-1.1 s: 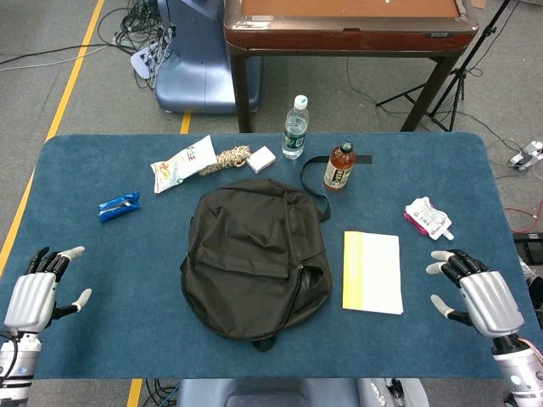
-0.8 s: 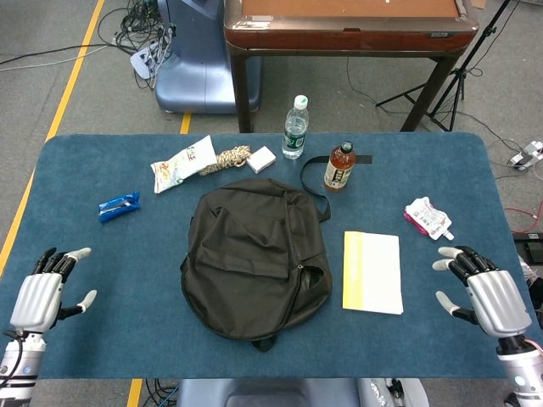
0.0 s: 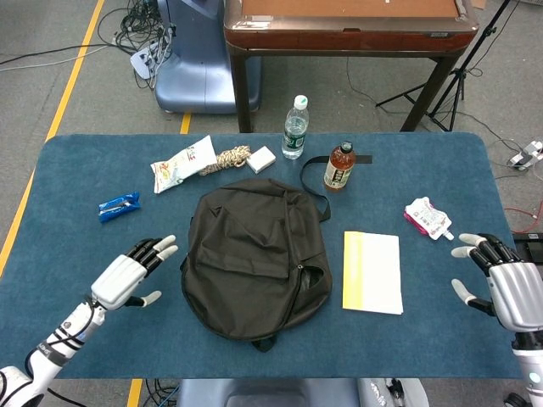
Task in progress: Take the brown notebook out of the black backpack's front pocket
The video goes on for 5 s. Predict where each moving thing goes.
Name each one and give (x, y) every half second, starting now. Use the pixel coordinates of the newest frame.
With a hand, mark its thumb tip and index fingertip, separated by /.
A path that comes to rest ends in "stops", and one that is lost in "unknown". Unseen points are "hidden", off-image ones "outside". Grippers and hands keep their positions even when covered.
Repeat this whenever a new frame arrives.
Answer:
left robot hand: (160, 293)/(176, 248) (192, 304)/(217, 265) (193, 308)/(221, 272) (197, 307)/(223, 275) (210, 304)/(231, 279) (213, 292)/(222, 284) (216, 259)/(224, 256) (216, 224)/(225, 221) (214, 210)/(223, 207) (210, 207)/(219, 204) (208, 210)/(216, 206)
right robot hand: (454, 281)/(452, 254) (458, 285)/(457, 257) (462, 288)/(462, 260) (464, 289)/(463, 262) (467, 290)/(467, 263) (469, 291)/(468, 264) (465, 291)/(464, 264) (417, 301)/(409, 275) (356, 309)/(344, 285) (298, 314)/(284, 291) (279, 308)/(265, 287)

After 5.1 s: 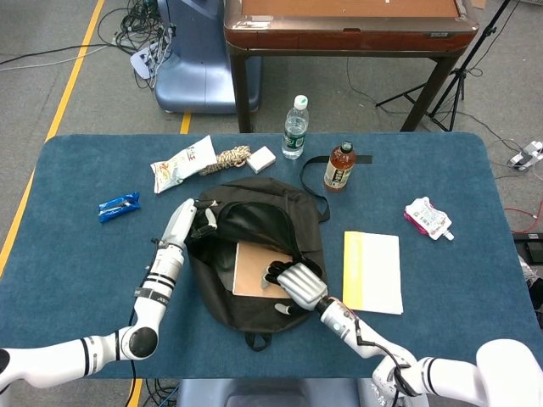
brown spiral notebook: (263, 265) (263, 265) (260, 264) (259, 262) (259, 258) (260, 247) (261, 244) (275, 264) (309, 271) (336, 264) (311, 267)
left robot hand: (208, 210)/(216, 206) (208, 209)/(216, 205) (206, 210)/(214, 206) (204, 211)/(213, 206) (204, 211)/(212, 206) (204, 210)/(211, 205) (200, 207)/(207, 201) (199, 210)/(206, 204) (200, 219)/(208, 205) (199, 229)/(205, 204) (184, 231)/(185, 199)
right robot hand: (277, 306)/(263, 286) (266, 304)/(249, 276) (259, 299)/(243, 270) (256, 297)/(243, 267) (257, 291)/(243, 264) (258, 271)/(249, 257) (258, 266)/(250, 254) (274, 262)/(264, 256) (312, 251)/(299, 247) (343, 239)/(328, 235) (311, 237)/(298, 225)

